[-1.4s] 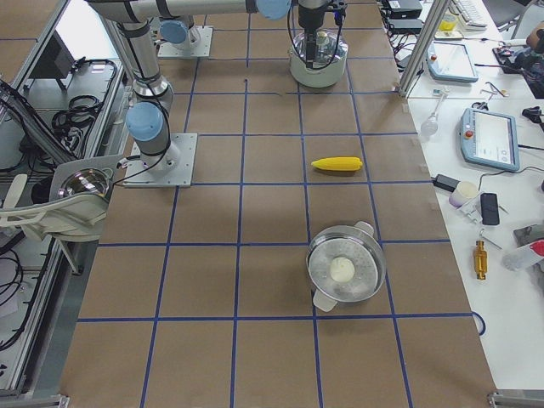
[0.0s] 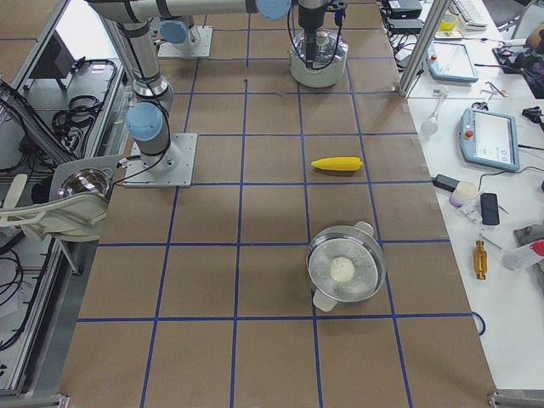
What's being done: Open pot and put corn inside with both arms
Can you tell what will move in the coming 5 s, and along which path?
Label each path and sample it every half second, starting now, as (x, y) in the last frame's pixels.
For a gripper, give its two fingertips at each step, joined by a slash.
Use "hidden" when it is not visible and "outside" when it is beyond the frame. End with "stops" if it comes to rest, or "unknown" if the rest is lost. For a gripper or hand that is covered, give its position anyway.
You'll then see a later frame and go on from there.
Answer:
glass pot lid: (319, 45) (319, 45) (319, 45) (319, 45) (319, 45) (319, 45) (319, 45) (319, 45) (319, 40) (319, 30) (318, 14)
robot's left gripper: outside outside outside outside outside/(322, 7) (322, 24)/(327, 34) (322, 30)/(326, 42) (322, 34)/(325, 43) (323, 33)/(325, 39) (322, 15)/(324, 21) outside/(319, 1)

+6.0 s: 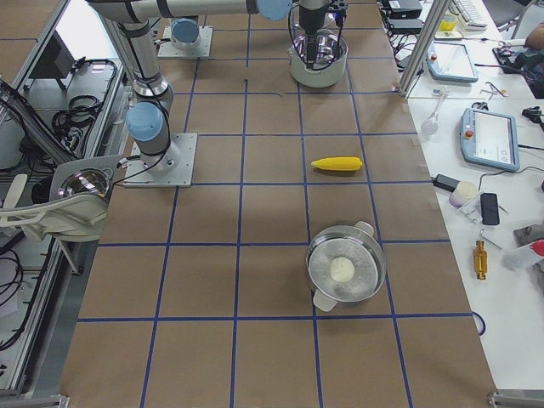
yellow corn cob: (337, 164) (337, 164) (337, 164) (337, 164) (337, 164) (337, 163) (344, 153) (341, 119) (331, 72) (324, 45) (322, 50)
glass pot lid: (311, 13) (309, 20) (307, 28) stops
robot's left gripper: (313, 6)/(314, 11) (313, 15)/(314, 19) (310, 20)/(311, 25) (310, 18)/(312, 25) (312, 4)/(314, 12) outside outside stops
robot's right gripper: (310, 51)/(310, 68) (320, 74)/(319, 92) (343, 110)/(342, 130) (349, 136)/(350, 155) (342, 151)/(342, 170) (338, 157)/(338, 170) (343, 157)/(343, 163) (348, 113)/(349, 119) (334, 64)/(334, 69) (326, 38)/(325, 42) (320, 42)/(320, 47)

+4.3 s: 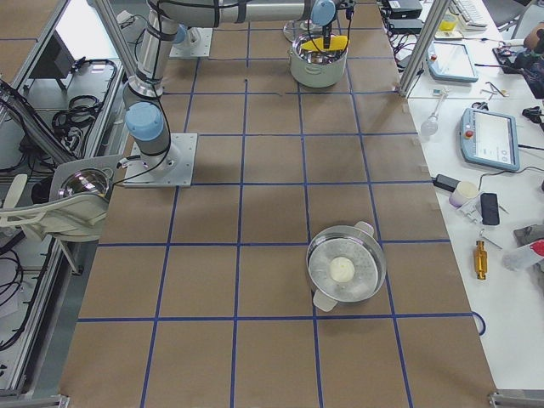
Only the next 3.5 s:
yellow corn cob: (325, 43) (323, 48) (321, 53) (319, 58) stops
robot's right gripper: (327, 44)/(327, 49) (323, 39)/(322, 43) (320, 45)/(320, 50) (319, 39)/(319, 50) (323, 29)/(322, 42) (324, 27)/(325, 41) (309, 47)/(309, 63) (308, 53)/(309, 69)

